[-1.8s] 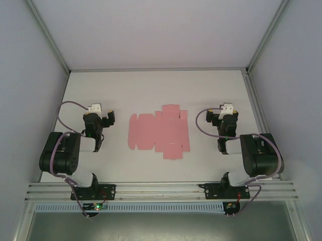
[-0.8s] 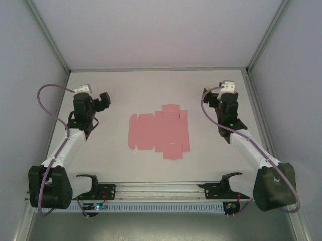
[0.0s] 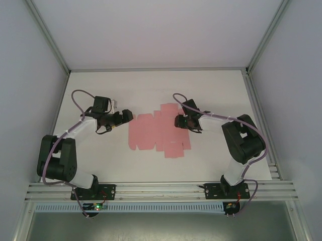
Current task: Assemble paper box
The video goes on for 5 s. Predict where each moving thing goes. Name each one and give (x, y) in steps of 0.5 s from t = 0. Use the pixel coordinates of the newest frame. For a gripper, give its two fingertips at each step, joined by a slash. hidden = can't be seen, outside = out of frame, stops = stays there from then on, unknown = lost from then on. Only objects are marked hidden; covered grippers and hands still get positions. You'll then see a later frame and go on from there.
pink paper box: (161, 131) (158, 127) (157, 125) (159, 124) (157, 114) (159, 110) (162, 110) (159, 106) (159, 119) (160, 134) (161, 147)
robot's left gripper: (118, 122)/(132, 117) (125, 129)/(137, 122) (134, 126)/(143, 120) (139, 119)/(139, 119) (137, 119)/(137, 119) (134, 120)/(134, 121) (134, 123)/(134, 124) (130, 114)/(130, 114) (101, 113)/(118, 110) (93, 110)/(110, 102) (98, 111)/(115, 104)
robot's right gripper: (177, 122)/(184, 123) (176, 119)/(182, 120) (175, 118)/(181, 120) (174, 120)/(182, 121) (190, 123)/(201, 122) (189, 123)/(197, 116) (184, 118)/(190, 112) (188, 117)/(188, 117) (175, 121)/(175, 121) (179, 131)/(179, 131) (177, 134)/(177, 134)

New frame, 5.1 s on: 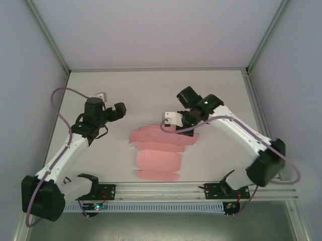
pink paper box: (162, 150) (160, 148) (159, 145) (158, 142) (156, 137) (155, 132) (156, 129) (156, 126) (158, 128) (160, 128) (162, 127)
robot's left gripper: (106, 110)/(122, 105) (125, 111)/(139, 112) (134, 114)/(147, 118) (135, 109)/(152, 111) (110, 109)/(127, 105) (114, 122)/(128, 116) (130, 121)/(142, 120) (132, 117)/(148, 118) (125, 120)/(142, 120) (100, 121)/(116, 114) (110, 111)/(124, 105)
robot's right gripper: (175, 130)/(175, 130) (169, 121)/(169, 121) (169, 120)/(169, 120) (169, 122)/(169, 122) (175, 114)/(175, 114) (174, 114)/(174, 114) (174, 114)/(174, 114) (173, 115)/(173, 115) (174, 110)/(174, 110) (171, 109)/(171, 109) (169, 107)/(169, 107)

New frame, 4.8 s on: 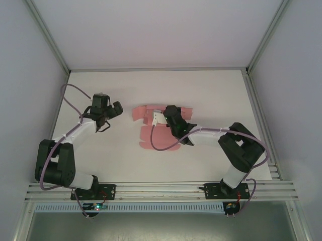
pink paper box: (162, 126) (162, 128) (165, 133) (167, 137) (167, 137) (167, 138) (166, 138) (166, 137) (165, 135) (163, 133) (160, 127)
robot's left gripper: (103, 113)/(118, 106) (123, 110)/(131, 108) (139, 117)/(144, 118) (145, 123)/(148, 124) (144, 123)/(150, 125) (146, 130)/(151, 132) (146, 129)/(151, 132) (151, 123)/(153, 124) (150, 120)/(151, 121) (150, 119)/(151, 119) (147, 116)/(147, 116)
robot's right gripper: (169, 106)/(169, 106) (169, 111)/(169, 111) (170, 113)/(170, 113) (171, 116)/(171, 116) (173, 115)/(173, 115) (172, 118)/(172, 118) (171, 122)/(171, 122) (172, 122)/(172, 122) (171, 122)/(171, 122) (170, 121)/(170, 121) (176, 113)/(190, 100)

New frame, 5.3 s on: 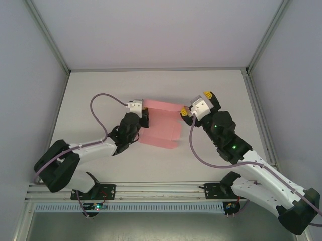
pink paper box: (160, 122) (159, 125) (158, 125) (159, 123) (159, 115) (160, 112) (160, 113) (160, 115) (160, 121) (158, 125) (156, 125)
robot's right gripper: (184, 107)/(202, 93) (180, 103)/(199, 89) (177, 114)/(192, 100) (170, 106)/(186, 95) (190, 104)/(210, 97) (193, 106)/(207, 105) (176, 103)/(188, 99) (173, 103)/(190, 100) (202, 106)/(220, 103) (186, 107)/(192, 101) (168, 120)/(171, 113)

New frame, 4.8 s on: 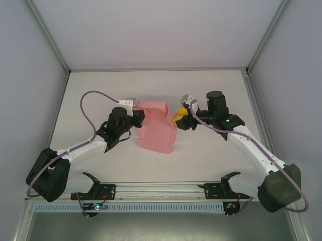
pink paper box: (156, 127) (156, 122) (160, 118) (165, 115) (167, 113) (162, 121) (151, 128) (146, 131) (152, 128) stops
robot's left gripper: (144, 110)/(144, 110) (142, 110)/(143, 110) (141, 108)/(142, 108) (147, 108)/(147, 108) (148, 110)/(148, 110) (143, 109)/(144, 109) (151, 110)/(152, 111) (154, 119)/(155, 119) (162, 120)/(162, 121) (169, 95)/(173, 114) (103, 97)/(124, 98)
robot's right gripper: (173, 120)/(176, 113) (163, 115)/(169, 107) (166, 102)/(168, 100) (176, 93)/(176, 93) (175, 96)/(179, 96) (174, 106)/(192, 97) (200, 108)/(218, 105) (202, 112)/(220, 112) (204, 115)/(222, 115) (202, 117)/(219, 117) (165, 111)/(176, 103)

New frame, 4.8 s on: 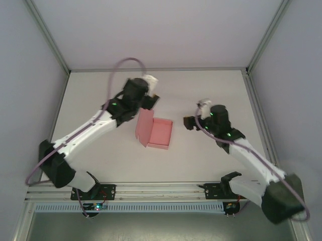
pink paper box: (154, 130) (152, 127) (150, 124) (150, 120) (151, 120) (153, 120) (153, 119) (153, 116) (151, 112) (150, 117) (147, 126)
robot's left gripper: (135, 83)/(153, 94) (91, 112)/(112, 108) (89, 113)/(110, 109) (98, 114)/(118, 110) (115, 108)/(132, 111) (131, 107)/(139, 113) (135, 113)/(137, 115) (137, 110)/(137, 110) (137, 103)/(137, 103) (140, 109)/(141, 109) (129, 119)/(144, 120)
robot's right gripper: (185, 116)/(200, 111) (158, 120)/(165, 112) (163, 121)/(165, 120) (166, 128)/(167, 128) (169, 119)/(181, 117) (168, 105)/(174, 98) (166, 111)/(168, 108) (165, 105)/(165, 105) (162, 102)/(162, 102) (164, 113)/(164, 113) (159, 119)/(159, 119)

